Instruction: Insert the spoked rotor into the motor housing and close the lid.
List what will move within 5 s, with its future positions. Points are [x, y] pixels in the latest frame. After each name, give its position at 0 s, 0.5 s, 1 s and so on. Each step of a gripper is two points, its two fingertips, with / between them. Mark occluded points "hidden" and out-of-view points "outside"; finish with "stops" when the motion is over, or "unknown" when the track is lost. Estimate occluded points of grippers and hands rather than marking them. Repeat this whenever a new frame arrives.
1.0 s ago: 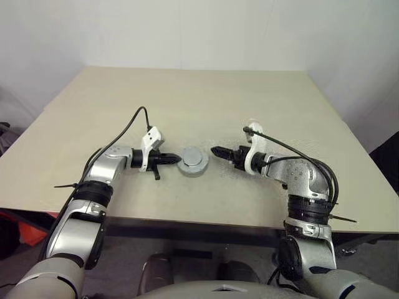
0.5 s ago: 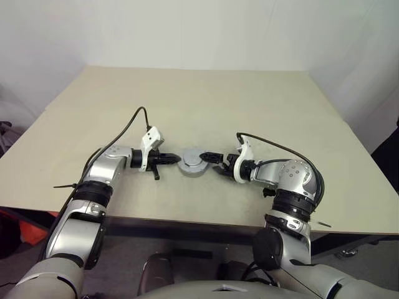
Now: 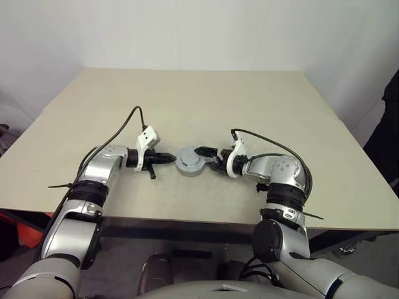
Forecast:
round gray motor housing with lid: [190, 161] [189, 161] [185, 161] [184, 159] [184, 148] [185, 131] [185, 123] [185, 126] [184, 127] [184, 130] [160, 134]
left gripper: [176, 158]/[175, 157] [175, 158]/[174, 157] [174, 157]/[172, 156] [172, 156]/[170, 155] [172, 148]/[169, 149] [171, 136]/[168, 139] [174, 125]/[171, 134] [181, 117]/[176, 131] [181, 117]/[176, 129] [180, 119]/[175, 131] [154, 123]/[152, 134]
right gripper: [194, 150]/[205, 163] [186, 151]/[198, 164] [183, 154]/[193, 163] [183, 152]/[191, 161] [185, 141]/[192, 151] [187, 125]/[193, 136] [187, 117]/[193, 128] [188, 120]/[193, 131] [186, 120]/[193, 131] [187, 113]/[197, 129] [191, 111]/[200, 125]

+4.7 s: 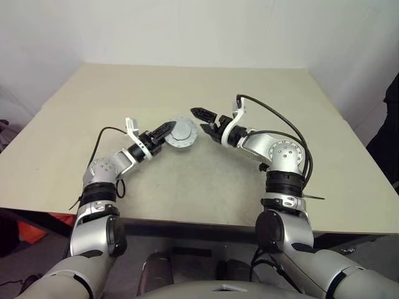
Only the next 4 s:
round gray motor housing with lid: [181, 133] [146, 135] [112, 136] [103, 137] [98, 141] stops
left gripper: [176, 121]/[171, 133] [140, 124]/[139, 135] [104, 126]/[107, 137] [89, 120]/[92, 135] [57, 85]/[58, 103] [122, 109]/[115, 108] [182, 133]/[169, 118] [189, 134]/[177, 120] [190, 135]/[178, 121]
right gripper: [190, 110]/[199, 125] [191, 111]/[200, 126] [191, 113]/[201, 127] [189, 113]/[199, 127] [188, 111]/[199, 125] [219, 123]/[234, 122] [239, 136]/[256, 123] [231, 141]/[248, 127] [229, 141]/[246, 127]

